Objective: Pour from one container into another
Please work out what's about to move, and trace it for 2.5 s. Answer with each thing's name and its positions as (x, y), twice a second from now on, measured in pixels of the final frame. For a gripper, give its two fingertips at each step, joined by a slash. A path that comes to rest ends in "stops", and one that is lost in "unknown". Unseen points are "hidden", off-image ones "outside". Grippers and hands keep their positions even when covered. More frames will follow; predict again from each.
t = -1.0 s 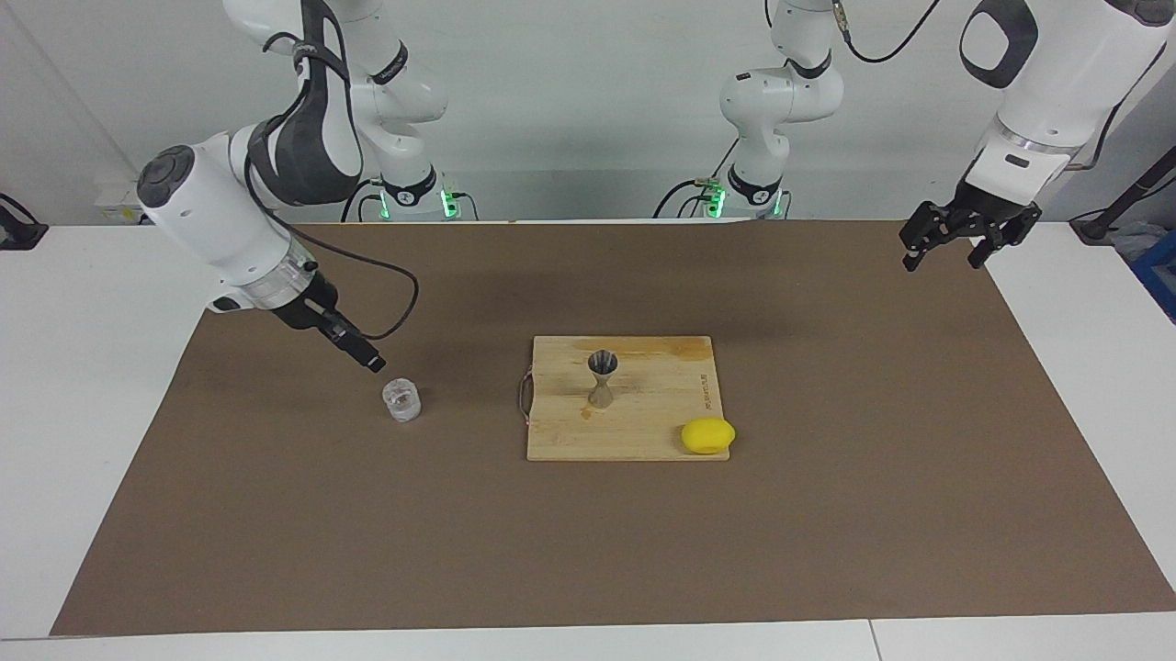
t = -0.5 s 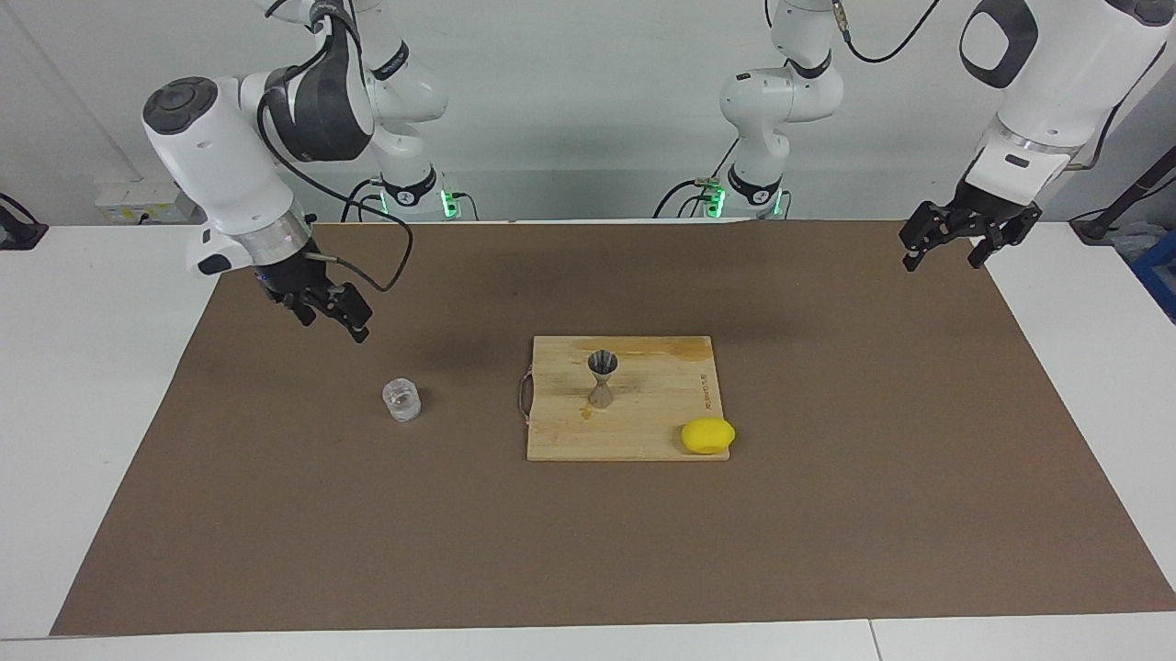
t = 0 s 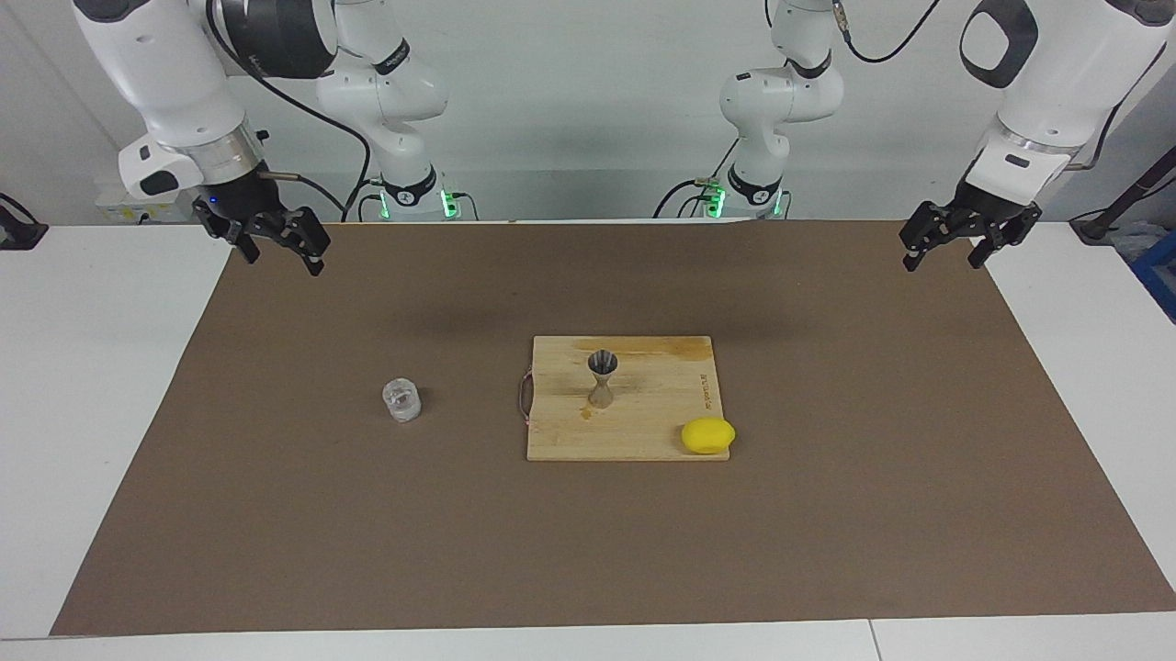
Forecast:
robot's right gripper: (255, 258)/(315, 269) (237, 236)/(301, 246) (249, 237)/(313, 247) (259, 237)/(323, 246) stops

